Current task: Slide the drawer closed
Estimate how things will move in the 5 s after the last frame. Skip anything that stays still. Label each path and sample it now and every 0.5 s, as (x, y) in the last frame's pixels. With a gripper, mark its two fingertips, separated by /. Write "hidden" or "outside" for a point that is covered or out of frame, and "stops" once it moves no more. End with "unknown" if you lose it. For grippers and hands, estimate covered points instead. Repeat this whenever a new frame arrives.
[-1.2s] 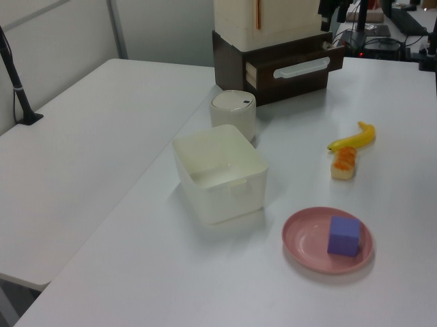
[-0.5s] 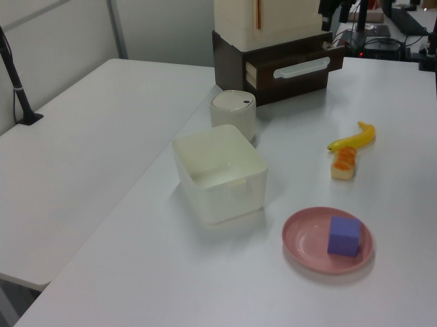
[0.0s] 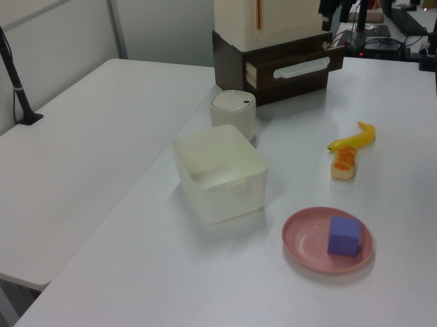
dark brown drawer with white handle: (293, 63) (293, 63) (293, 63) (293, 63) (293, 63) (292, 63) (290, 61) (286, 58) (283, 56) stops
gripper: (343, 22)/(327, 30) (344, 23)/(328, 31) (347, 23)/(330, 31) (359, 31)/(342, 40) (357, 63)/(349, 67) (338, 76)/(338, 76) (323, 81)/(322, 81) (309, 75)/(308, 75) (306, 71)/(306, 71) stops

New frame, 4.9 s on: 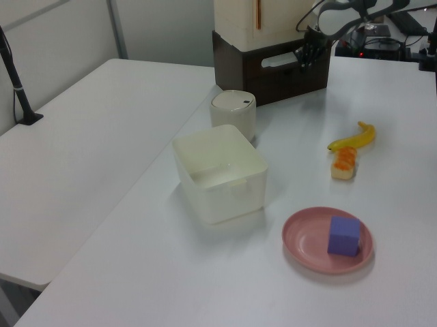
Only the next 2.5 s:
gripper: (304, 71)/(303, 71) (319, 65)/(319, 65) (350, 44)/(350, 45) (358, 34)/(354, 37) (346, 21)/(327, 27) (342, 19)/(321, 24)

